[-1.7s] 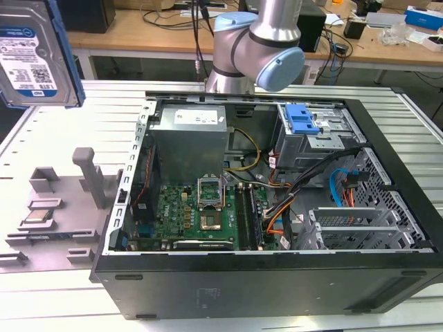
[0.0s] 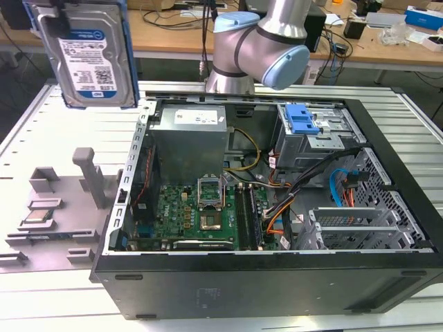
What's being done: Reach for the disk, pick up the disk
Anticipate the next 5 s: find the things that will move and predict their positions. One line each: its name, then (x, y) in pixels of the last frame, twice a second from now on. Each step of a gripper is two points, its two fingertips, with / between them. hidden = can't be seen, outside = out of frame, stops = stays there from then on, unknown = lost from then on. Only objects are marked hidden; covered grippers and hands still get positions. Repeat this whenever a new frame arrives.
hard disk in blue caddy: (87, 54) (105, 55) (122, 55) (139, 55) (159, 56) (180, 56) (199, 57) (218, 57) (234, 57) (247, 58) (266, 58)
black two-finger gripper: (60, 35)/(66, 26) (80, 35)/(85, 27) (99, 36)/(104, 28) (118, 37)/(123, 28) (139, 37)/(142, 29) (161, 38)/(163, 30) (181, 39)/(182, 30) (201, 40)/(201, 31) (219, 40)/(219, 32) (233, 41)/(233, 33) (254, 42)/(252, 34)

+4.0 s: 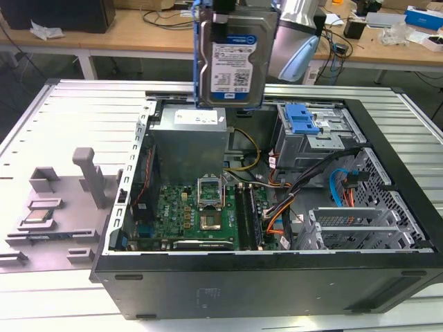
hard disk in blue caddy: (234, 57) (247, 58) (266, 58) (287, 58) (304, 59) (317, 59) (329, 60) (343, 60) (350, 61) (356, 62) (359, 64)
black two-finger gripper: (219, 40)/(219, 32) (233, 41)/(233, 33) (254, 42)/(252, 34) (277, 43)/(274, 34) (295, 44)/(292, 35) (309, 44)/(305, 36) (323, 45)/(319, 36) (338, 46)/(334, 37) (346, 46)/(341, 38) (353, 47)/(347, 39) (355, 49)/(350, 41)

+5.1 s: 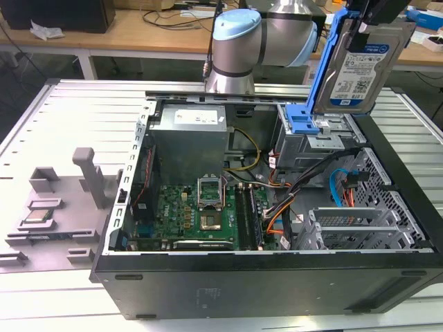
hard disk in blue caddy: (359, 64) (362, 67) (365, 70) (368, 72) (370, 74) (372, 76) (374, 79) (377, 81) (379, 84) (382, 87) (384, 90)
black two-finger gripper: (356, 50)/(350, 41) (359, 53)/(353, 44) (361, 55)/(355, 47) (364, 58)/(358, 49) (366, 60)/(360, 51) (368, 62)/(361, 53) (370, 65)/(363, 56) (372, 68)/(366, 59) (375, 71)/(368, 61) (377, 73)/(371, 64) (380, 76)/(373, 67)

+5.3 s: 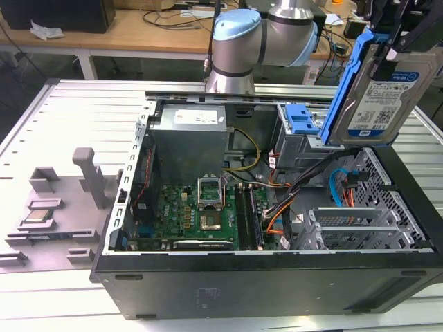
hard disk in blue caddy: (386, 92) (389, 96) (392, 99) (395, 103) (399, 108) (403, 113) (406, 118) (410, 123) (414, 128) (419, 133) (424, 140)
black two-finger gripper: (381, 78)/(374, 68) (385, 82)/(377, 72) (388, 85)/(381, 75) (391, 89)/(384, 79) (395, 94)/(387, 83) (399, 99)/(391, 88) (404, 104)/(395, 93) (408, 109)/(400, 98) (413, 114)/(404, 103) (417, 120)/(408, 109) (423, 127)/(414, 116)

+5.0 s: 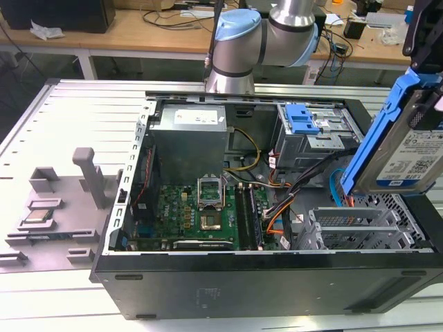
hard disk in blue caddy: (424, 140) (418, 147) (414, 153) (410, 158) (408, 161) (406, 164) (404, 168) (399, 172) (395, 176) (390, 180) (388, 183)
black two-finger gripper: (423, 127)/(414, 116) (417, 136)/(409, 124) (413, 143)/(404, 131) (409, 148)/(401, 136) (407, 151)/(399, 140) (406, 155)/(398, 143) (404, 159)/(396, 147) (399, 163)/(391, 151) (395, 167)/(387, 156) (390, 172)/(383, 160) (387, 174)/(380, 163)

